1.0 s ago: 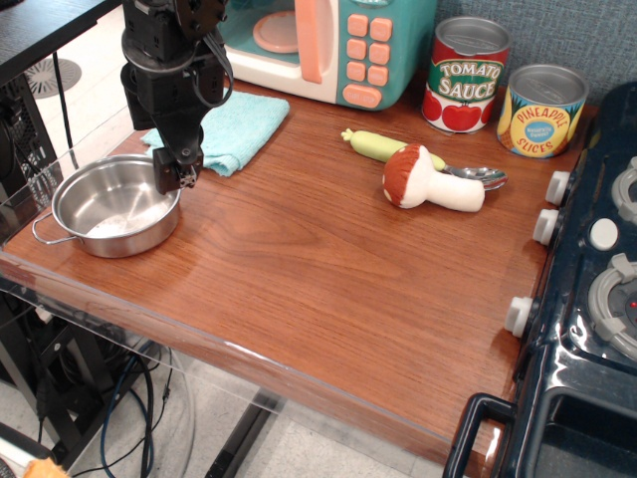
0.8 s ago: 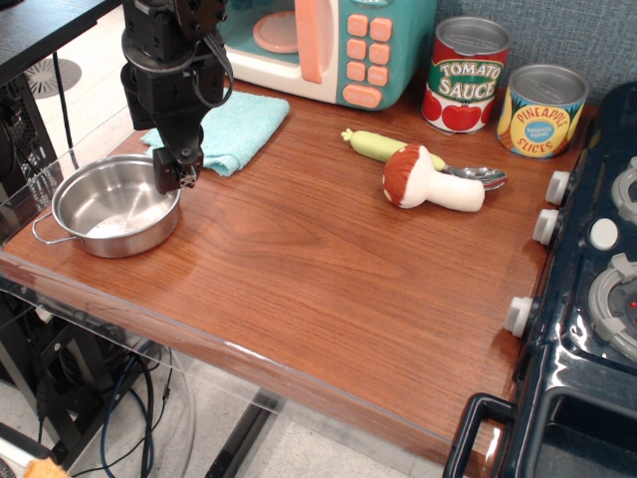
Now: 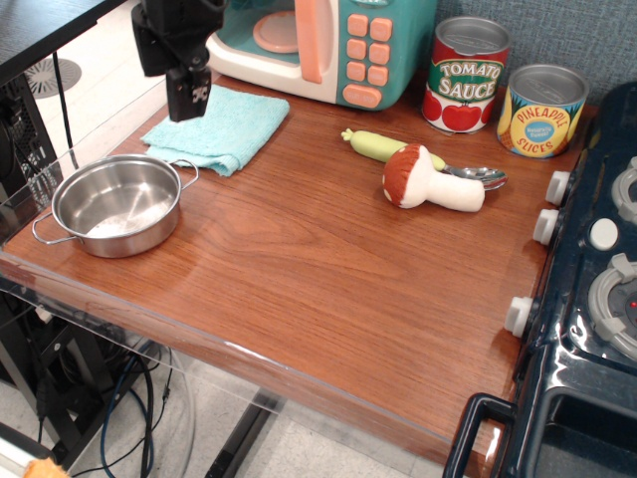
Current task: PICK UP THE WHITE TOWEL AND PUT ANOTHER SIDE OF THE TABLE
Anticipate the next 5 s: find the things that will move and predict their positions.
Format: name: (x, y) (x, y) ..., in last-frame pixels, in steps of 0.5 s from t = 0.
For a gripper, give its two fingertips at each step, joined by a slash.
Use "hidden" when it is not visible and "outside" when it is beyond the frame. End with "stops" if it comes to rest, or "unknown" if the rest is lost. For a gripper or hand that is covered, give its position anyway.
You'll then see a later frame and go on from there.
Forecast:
light blue folded towel: (217, 128) (217, 128) (217, 128) (217, 128) (219, 133) (239, 158) (269, 190) (322, 242) (370, 302) (388, 316) (391, 319)
black robot gripper: (186, 118)/(155, 75) (204, 114)/(173, 79) (209, 123)/(178, 97) (215, 139)/(185, 115) (218, 152)/(188, 127) (236, 178)/(206, 149) (262, 210)/(235, 177) (311, 261)/(291, 220) (353, 320)/(345, 269) (367, 340)/(363, 285) (354, 291)/(351, 240)

